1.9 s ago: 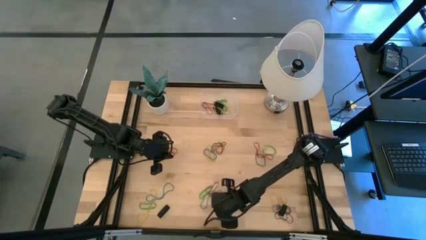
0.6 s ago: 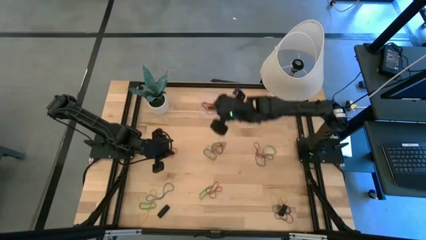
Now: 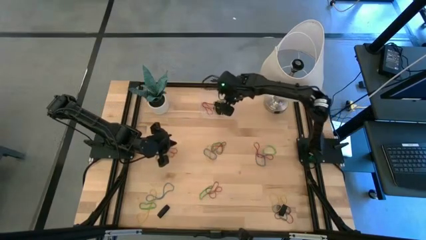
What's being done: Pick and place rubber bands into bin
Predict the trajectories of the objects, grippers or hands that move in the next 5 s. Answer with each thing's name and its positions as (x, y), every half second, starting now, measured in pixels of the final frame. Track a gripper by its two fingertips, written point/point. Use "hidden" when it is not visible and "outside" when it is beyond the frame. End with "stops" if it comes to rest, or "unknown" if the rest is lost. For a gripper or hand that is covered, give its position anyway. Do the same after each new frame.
robot's left gripper: (177, 143)/(177, 143) (178, 142)/(178, 142) (180, 142)/(180, 142) (179, 141)/(180, 144) (179, 144)/(180, 149) (194, 142)/(195, 146) (208, 140)/(210, 144) (207, 141)/(209, 145) (209, 144)/(210, 147) (209, 147)/(209, 148) (210, 147)/(210, 147)
robot's right gripper: (227, 99)/(227, 99) (226, 104)/(227, 102) (222, 106)/(223, 104) (216, 134)/(217, 133) (225, 169)/(225, 169) (245, 172)/(245, 172) (262, 163)/(262, 163) stops

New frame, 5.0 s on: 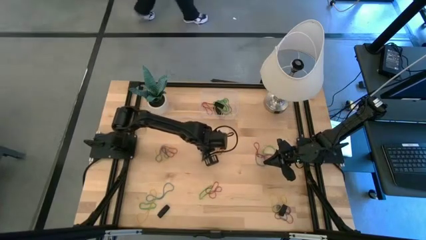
robot's left gripper: (210, 147)/(210, 147) (208, 142)/(208, 142) (206, 132)/(206, 132) (213, 103)/(213, 104) (210, 85)/(210, 85) (210, 99)/(210, 99) (207, 102)/(208, 104) (217, 100)/(218, 103) (218, 137)/(218, 137) (198, 155)/(198, 155) (186, 159)/(186, 159)
robot's right gripper: (264, 164)/(264, 164) (264, 164)/(264, 164) (264, 164)/(264, 164) (263, 158)/(263, 158) (262, 148)/(262, 148) (262, 142)/(262, 142) (262, 141)/(262, 141) (262, 142)/(262, 142) (261, 145)/(261, 145) (261, 146)/(261, 146) (252, 149)/(252, 149)

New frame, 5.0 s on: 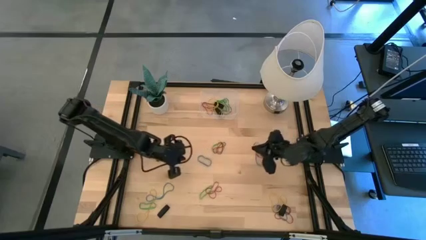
robot's left gripper: (186, 159)/(186, 159) (182, 158)/(182, 158) (181, 161)/(181, 161) (180, 163)/(180, 163) (180, 163)/(180, 163) (180, 163)/(180, 163) (182, 159)/(182, 160) (183, 152)/(183, 152) (181, 146)/(181, 146) stops
robot's right gripper: (252, 149)/(252, 149) (267, 181)/(267, 181) (282, 205)/(288, 203) (279, 209)/(290, 205) (280, 212)/(287, 211) (285, 209)/(285, 209) (261, 170)/(261, 170) (215, 120)/(215, 120) (207, 99)/(207, 99) (209, 107)/(210, 106) (208, 108)/(210, 105)

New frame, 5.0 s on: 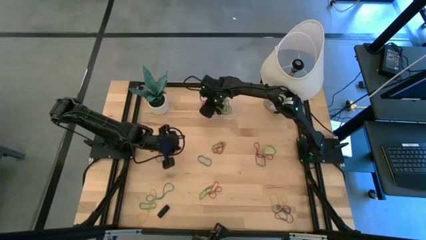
robot's left gripper: (181, 149)/(181, 149) (179, 154)/(179, 154) (176, 153)/(176, 153) (177, 151)/(177, 152) (178, 142)/(179, 146) (171, 142)/(173, 145) (167, 144)/(169, 147) (168, 143)/(170, 146) (171, 145)/(171, 147) (171, 151)/(171, 151) (175, 147)/(175, 147)
robot's right gripper: (208, 108)/(210, 105) (207, 109)/(211, 105) (210, 126)/(211, 126) (245, 163)/(245, 163) (256, 172)/(256, 171) (264, 167)/(264, 167) stops

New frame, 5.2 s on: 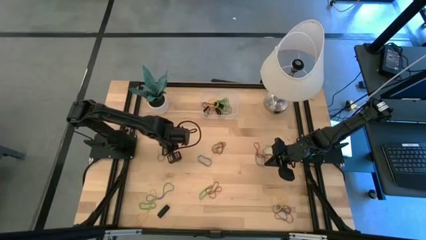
yellow rubber band: (163, 150) hidden hidden hidden hidden hidden hidden hidden (222, 105) stops
robot's left gripper: (175, 147)/(175, 147) (168, 144)/(168, 144) (173, 128)/(173, 129) (202, 95)/(202, 95) (226, 87)/(226, 87) (227, 104)/(228, 104) (225, 101)/(225, 105) (202, 113)/(203, 116) (178, 154)/(181, 156) (167, 168)/(173, 172) (173, 167)/(176, 171)
robot's right gripper: (265, 166)/(265, 166) (265, 166)/(265, 166) (265, 166)/(265, 166) (263, 160)/(263, 160) (262, 156)/(262, 155) stops

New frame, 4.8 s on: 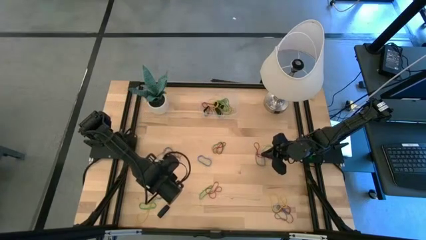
red rubber band: (214, 190) (214, 190) (214, 190) hidden hidden hidden hidden hidden (209, 108) (209, 102) (215, 103)
robot's left gripper: (167, 170)/(172, 175) (173, 167)/(174, 171) (163, 169)/(164, 173) (161, 163)/(161, 167) (161, 164)/(161, 168) (161, 164)/(160, 168) (163, 159)/(163, 163) (168, 151)/(168, 155) (176, 138)/(178, 141) (178, 135)/(179, 138) (177, 133)/(179, 136)
robot's right gripper: (262, 156)/(262, 155) (251, 159)/(251, 159) (228, 175)/(228, 174) (220, 191)/(220, 184) (216, 196)/(215, 187) (219, 194)/(218, 188) (223, 189)/(222, 189) (219, 148)/(219, 148) (209, 106)/(209, 105) (217, 102)/(217, 102) (221, 101)/(221, 101)

